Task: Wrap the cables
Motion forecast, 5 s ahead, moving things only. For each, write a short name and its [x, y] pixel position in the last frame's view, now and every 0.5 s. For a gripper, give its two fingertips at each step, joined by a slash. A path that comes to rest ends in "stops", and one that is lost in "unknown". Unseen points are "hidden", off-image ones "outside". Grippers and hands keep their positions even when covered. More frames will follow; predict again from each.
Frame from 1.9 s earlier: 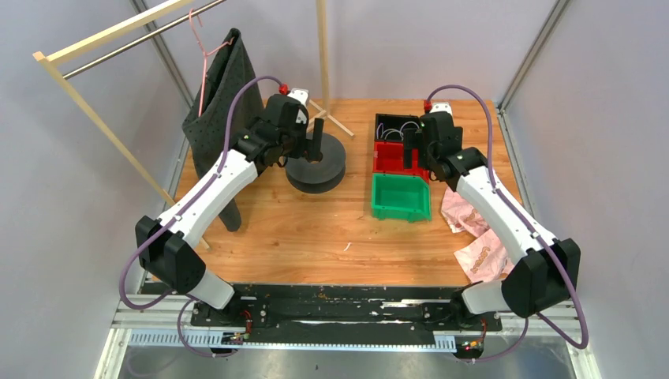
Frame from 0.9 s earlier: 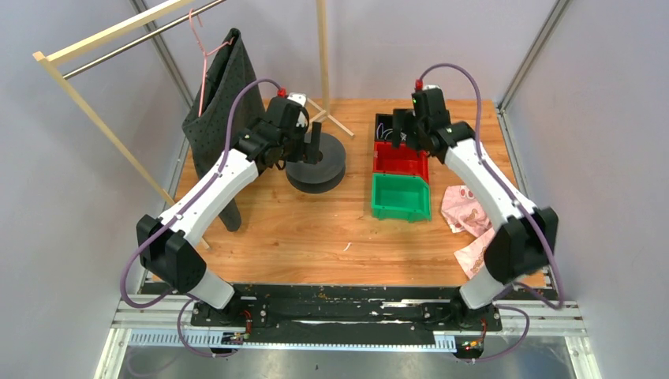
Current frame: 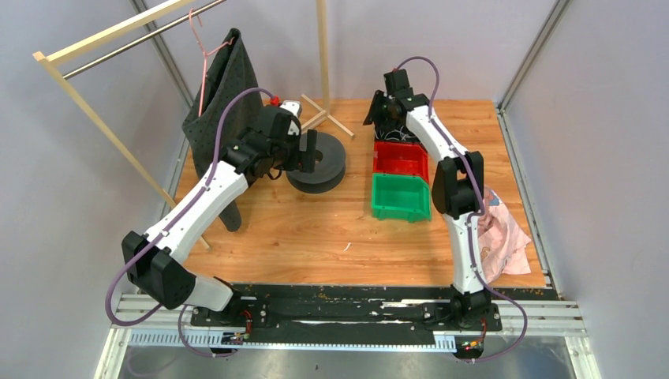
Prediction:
thin white cable: [397, 131] [397, 129] [402, 122] [387, 121] [378, 128] [376, 132] [381, 132] [384, 138] [391, 134] stops
robot's left gripper: [282, 158]/[314, 162] [282, 154]/[314, 158] [292, 109]/[325, 115] [331, 104]/[353, 119] [341, 113]/[360, 125] [360, 114]/[376, 121] [351, 117]/[372, 128] [338, 135]/[357, 151] [346, 157]/[368, 160] [359, 160]/[381, 158] [370, 162]/[387, 157]
robot's right gripper: [366, 123]/[375, 127] [383, 108]/[383, 108] [417, 24]/[417, 24] [388, 65]/[388, 65] [386, 77]/[386, 77] [384, 78]/[384, 78] [386, 74]/[386, 74] [391, 76]/[391, 76] [399, 76]/[399, 76] stops

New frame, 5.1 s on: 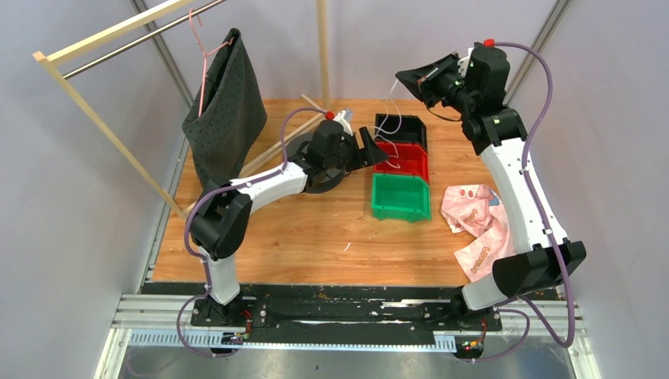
thin white cable: [388, 131] [389, 134] [410, 153] [409, 146] [402, 139] [394, 129] [391, 128] [397, 141] [397, 156] [390, 171] [387, 173]
robot's left gripper: [371, 162]/[388, 157] [382, 158]/[384, 158] [364, 163]/[364, 163] [358, 157]/[371, 160] [371, 154]/[388, 156] [382, 162]/[398, 158] [385, 165]/[398, 160] [383, 171]/[383, 171] [368, 142]/[368, 142] [365, 153]/[365, 153] [367, 155]/[367, 155]
robot's right gripper: [398, 74]/[398, 74] [395, 75]/[395, 75] [430, 107]/[430, 107] [431, 91]/[431, 91] [412, 79]/[412, 79] [406, 71]/[406, 71] [402, 71]/[402, 71] [416, 82]/[416, 82] [428, 121]/[443, 132] [375, 134]/[387, 123] [371, 137]/[371, 137]

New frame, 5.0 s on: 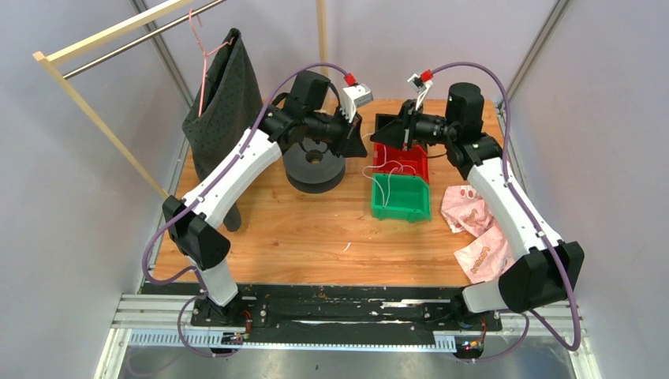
dark grey spool: [315, 162] [315, 162] [315, 162] [315, 162] [321, 153] [331, 147] [343, 165] stops
robot's left gripper: [367, 155]/[367, 155] [296, 119]/[321, 121] [286, 181]/[308, 167] [299, 179]/[311, 162] [313, 157]/[313, 157] [334, 152]/[334, 152] [348, 173]/[348, 173] [344, 160]/[360, 165] [312, 128]/[330, 131] [306, 150]/[330, 155] [318, 155]/[340, 163]
robot's right gripper: [371, 137]/[371, 137] [403, 145]/[403, 145] [403, 150]/[403, 150] [402, 152]/[402, 152] [401, 149]/[401, 149] [400, 145]/[400, 145] [398, 145]/[398, 145] [403, 144]/[403, 144] [374, 136]/[374, 136] [357, 139]/[357, 139] [350, 139]/[350, 139]

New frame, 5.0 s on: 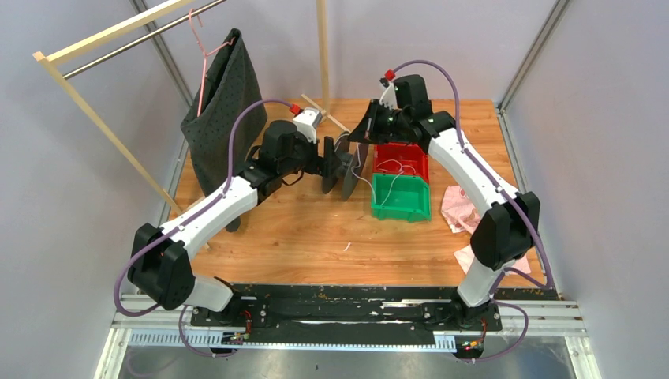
thin white cable: [375, 173] [376, 174] [376, 174] [376, 174] [376, 174] [376, 174] [377, 174] [376, 172] [350, 145] [343, 140] [346, 131]
dark grey spool: [345, 165] [345, 165] [345, 165] [345, 165] [345, 165] [345, 165] [347, 167] [346, 169] [324, 126] [322, 132] [323, 135]
robot's left gripper: [318, 154]/[341, 161] [320, 151]/[340, 158] [323, 157]/[341, 164] [326, 156]/[340, 161] [331, 154]/[337, 156] [331, 153]/[338, 155] [334, 155]/[335, 155] [334, 155]/[334, 155] [307, 107]/[308, 107] [307, 115]/[307, 115] [305, 118]/[305, 118]
robot's right gripper: [349, 138]/[349, 138] [344, 143]/[344, 143] [343, 144]/[343, 144] [345, 141]/[345, 141] [346, 141]/[346, 141] [346, 141]/[346, 141] [347, 140]/[347, 140] [351, 131]/[364, 143] [371, 166]/[385, 159] [353, 175]/[367, 160] [363, 144]/[363, 144]

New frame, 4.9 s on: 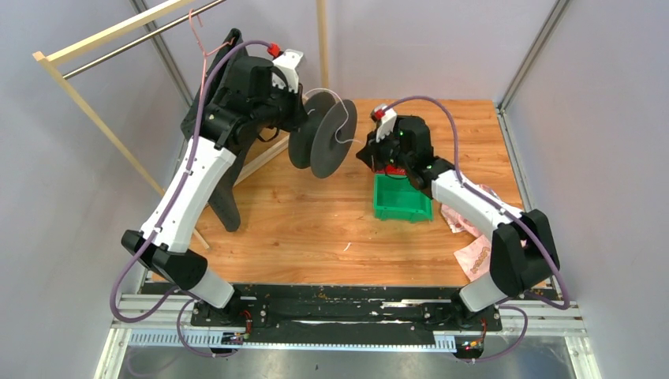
thin white cable: [344, 131] [363, 134] [334, 140] [328, 152] [342, 153] [352, 149] [342, 125] [329, 116] [327, 109] [327, 159] [331, 153]
dark grey spool: [323, 134] [319, 141] [315, 118] [313, 125] [314, 156] [317, 159] [312, 127] [311, 121] [311, 111] [314, 108] [323, 126]
robot's left gripper: [307, 116]/[307, 116] [301, 123]/[301, 123] [295, 105]/[295, 105] [295, 110]/[295, 110] [305, 127]/[306, 127] [312, 131]/[312, 131] [301, 93]/[301, 93] [296, 84]/[296, 84] [294, 76]/[294, 76] [290, 76]/[291, 76] [314, 96]/[315, 96]
robot's right gripper: [357, 154]/[357, 154] [386, 142]/[386, 142] [356, 179]/[356, 179] [315, 173]/[315, 173] [319, 139]/[319, 139] [349, 120]/[353, 117] [365, 145]/[382, 137] [355, 161]/[372, 149] [346, 158]/[346, 158] [332, 177]/[332, 177] [327, 144]/[327, 144]

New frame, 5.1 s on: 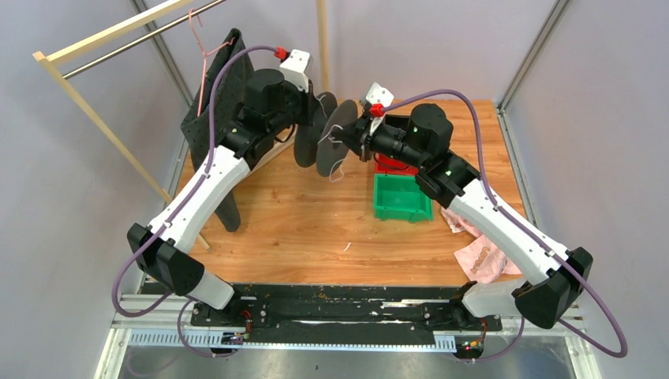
thin white cable: [332, 144] [348, 133] [348, 151] [329, 112] [333, 113] [338, 119] [339, 117] [340, 117] [334, 129] [322, 148] [320, 159]
dark grey spool: [326, 134] [323, 160] [317, 139] [315, 118] [313, 109] [313, 106] [314, 106] [315, 104] [312, 99] [304, 96] [309, 122]
robot's left gripper: [319, 102]/[319, 102] [325, 129]/[325, 129] [315, 102]/[315, 102] [305, 80]/[305, 80] [299, 71]/[300, 71] [298, 68]/[299, 68] [300, 69]/[300, 69] [301, 68]/[301, 68] [291, 62]/[291, 62] [280, 70]/[280, 70] [307, 113]/[307, 113]
robot's right gripper: [332, 131]/[332, 131] [360, 117]/[361, 116] [372, 147]/[389, 130] [366, 164]/[383, 146] [359, 167]/[373, 147] [347, 144]/[361, 134] [340, 129]/[350, 122] [343, 126]/[343, 126] [353, 160]/[353, 160] [335, 191]/[335, 191] [329, 127]/[329, 127]

